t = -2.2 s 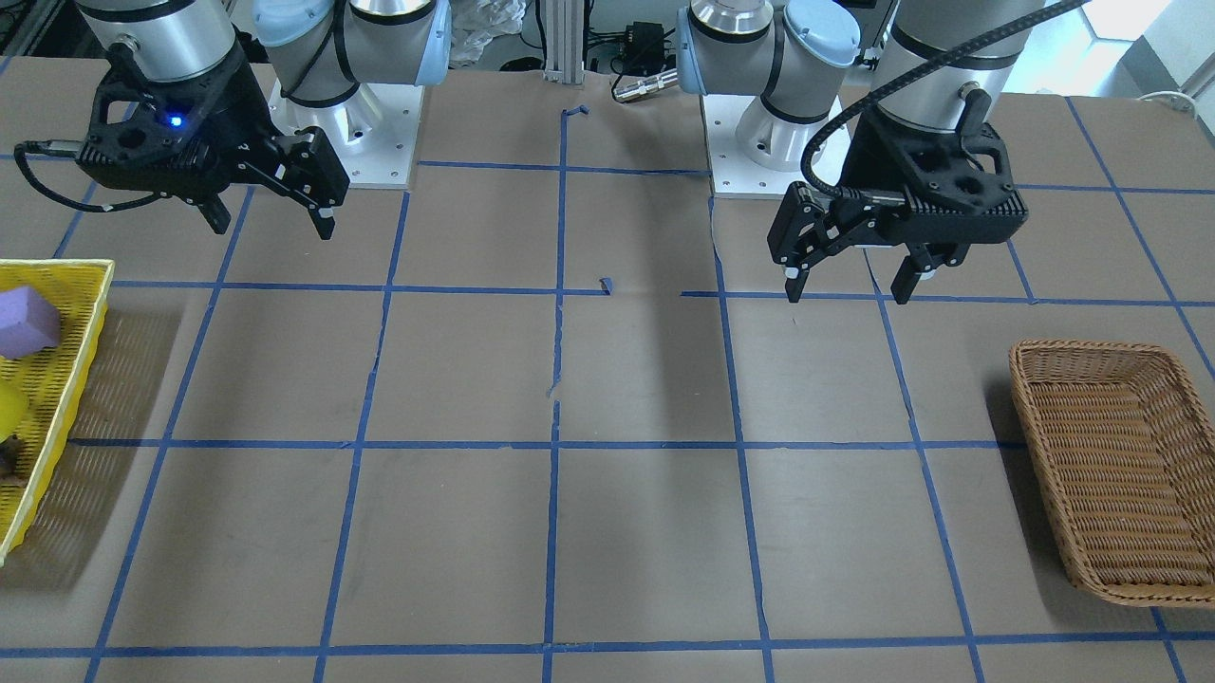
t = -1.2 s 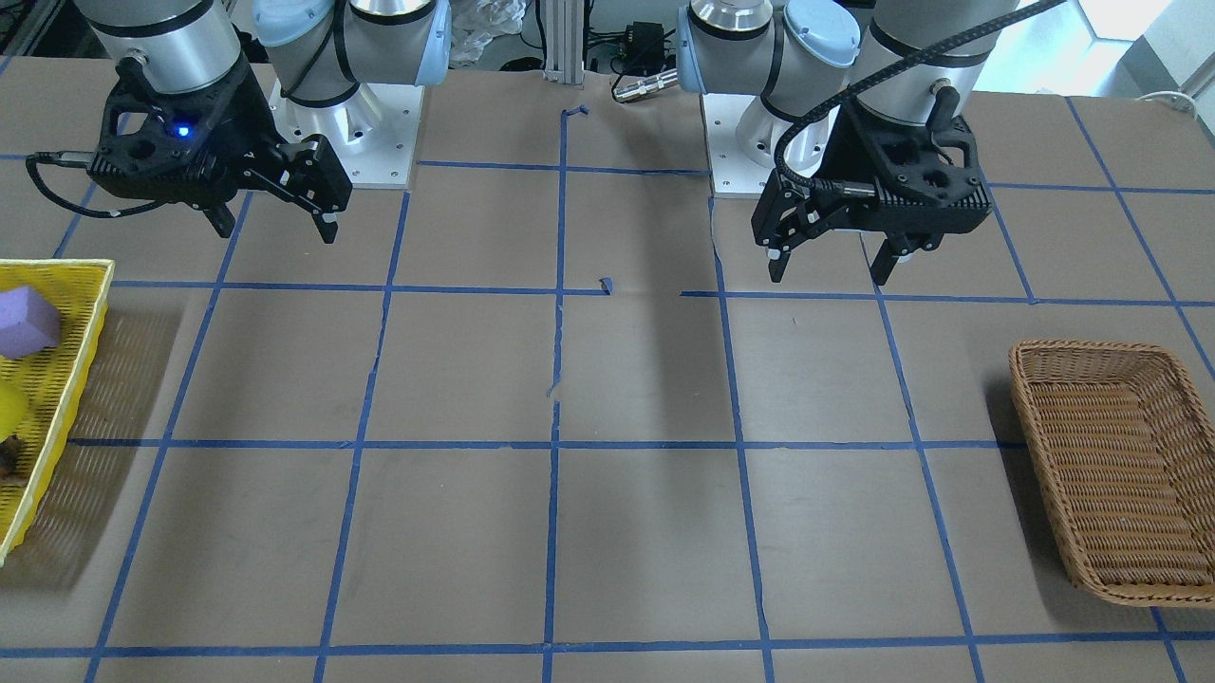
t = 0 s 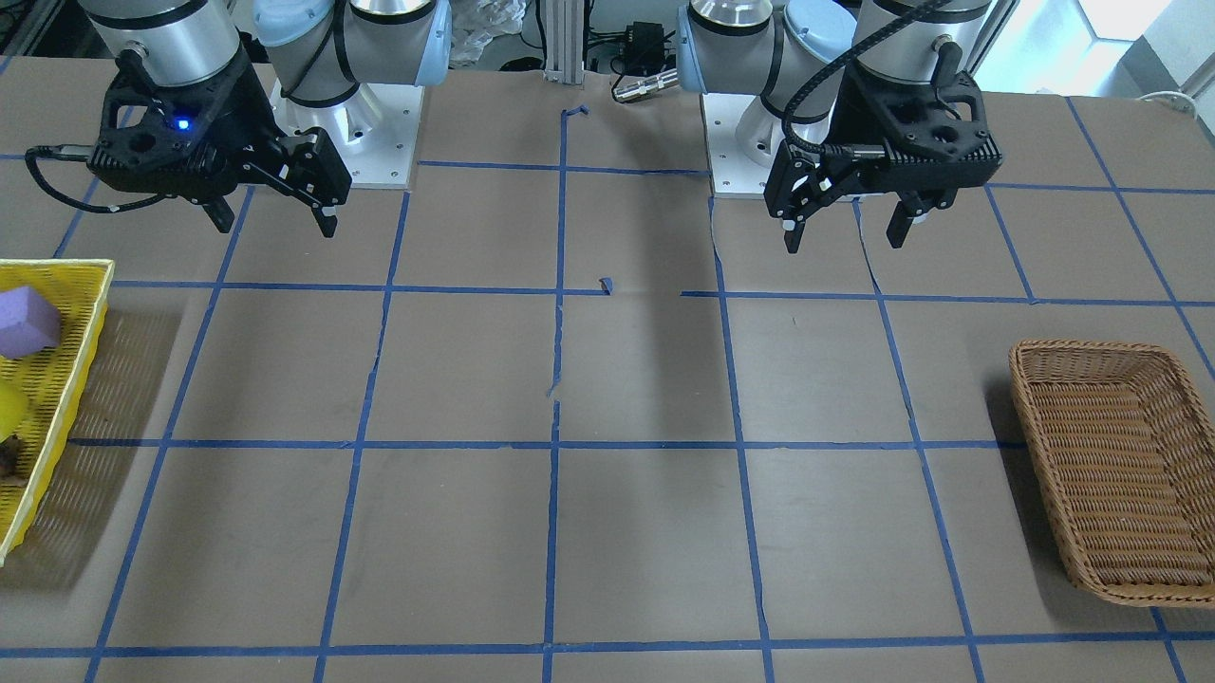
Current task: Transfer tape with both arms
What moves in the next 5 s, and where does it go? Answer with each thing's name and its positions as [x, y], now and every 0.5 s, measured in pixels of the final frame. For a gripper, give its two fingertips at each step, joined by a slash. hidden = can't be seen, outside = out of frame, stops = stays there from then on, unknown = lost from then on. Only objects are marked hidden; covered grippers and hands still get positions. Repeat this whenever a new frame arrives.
yellow tape roll: [0, 410] [0, 410] [0, 410] [0, 410] [0, 410] [0, 410] [0, 410] hidden hidden hidden [192, 435]
robot's left gripper: [886, 243]/[793, 248] [895, 245]/[800, 249] [892, 240]/[799, 249] [845, 225]/[758, 229] [895, 220]/[801, 228] [919, 201]/[821, 206] [918, 263]/[820, 264] [898, 281]/[801, 281] [898, 273]/[799, 273] stops
robot's right gripper: [328, 231]/[234, 227] [329, 231]/[233, 229] [328, 231]/[232, 230] [246, 267]/[151, 257] [49, 328]/outside outside outside outside outside outside [238, 456]/[224, 449]

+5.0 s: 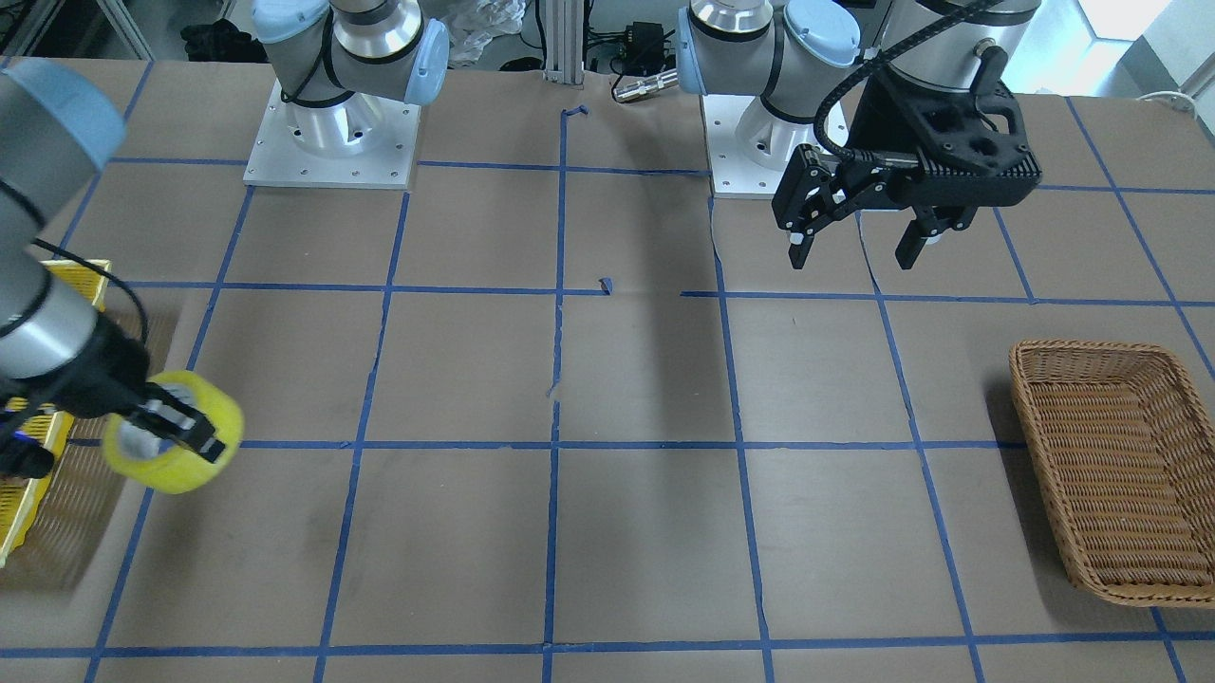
yellow tape roll: [173, 433] [388, 462] [462, 463] [519, 462] [552, 461] stops
robot's left gripper: [895, 264]/[798, 264] [897, 265]/[801, 266] [901, 265]/[805, 266] [902, 263]/[805, 263] [893, 272]/[797, 272] [868, 305]/[773, 306] [748, 355]/[660, 355] [661, 428]/[583, 430] [617, 458]/[552, 464] [613, 447]/[543, 453] [599, 459]/[560, 462]
robot's right gripper: [213, 454]/[199, 447] [470, 497]/[458, 486] [573, 504]/[562, 492] [575, 488]/[564, 477] [595, 493]/[560, 457] [526, 456]/[459, 421] [322, 339]/[232, 319] [278, 306]/[178, 293] [281, 307]/[181, 296] stops

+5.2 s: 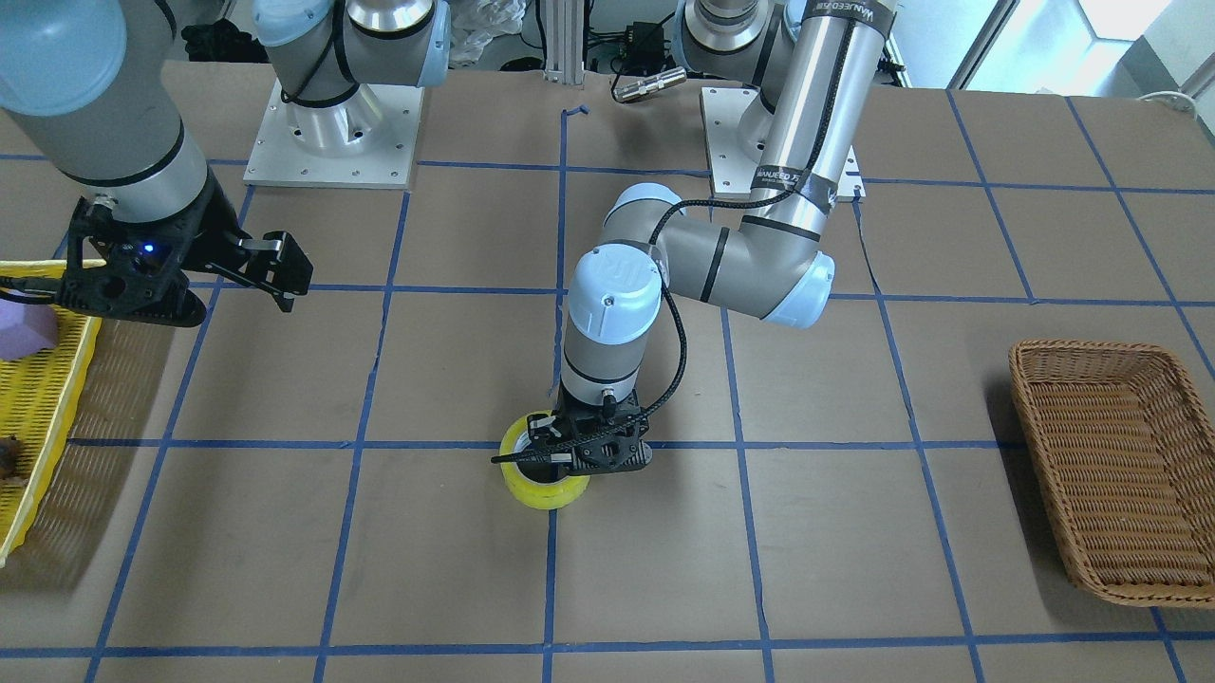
yellow tape roll: [545, 461] [631, 409] [717, 356] [808, 319] [913, 330] [1017, 341] [1101, 358] [1108, 397] [1114, 437] [1108, 446] [1106, 447]
robot's left gripper: [589, 462]/[569, 464] [602, 454]/[585, 455] [711, 380]/[694, 379] [868, 311]/[850, 309] [1029, 292]/[1014, 288] [1115, 314]/[1099, 308] [1150, 386]/[1133, 378] [1174, 437]/[1157, 429] [1161, 457]/[1145, 450] [1179, 459]/[1136, 444] [1101, 463]/[1050, 454]
robot's right gripper: [285, 303]/[187, 291] [285, 304]/[187, 293] [288, 306]/[190, 294] [281, 320]/[181, 309] [282, 318]/[182, 307] [286, 314]/[186, 304] [310, 274]/[209, 268] [331, 230]/[233, 227] [332, 226]/[233, 224] [332, 228]/[233, 226] [319, 249]/[218, 245]

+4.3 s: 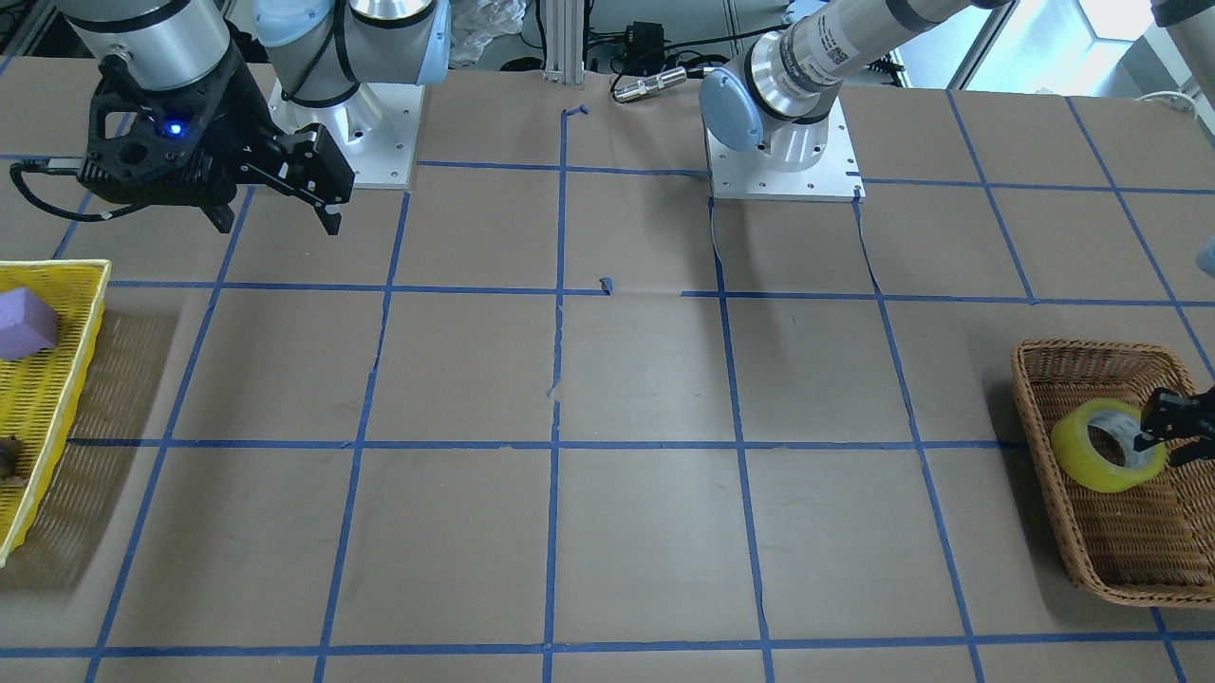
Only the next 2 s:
robot's left gripper: [1165, 459]/[1142, 449] [1161, 462]/[1114, 449] [983, 449]/[930, 447] [853, 349]/[794, 352] [857, 288]/[768, 288]
robot's right gripper: [332, 228]/[234, 226] [323, 235]/[222, 231] [322, 292]/[224, 287] [313, 310]/[215, 304] [292, 290]/[191, 279]

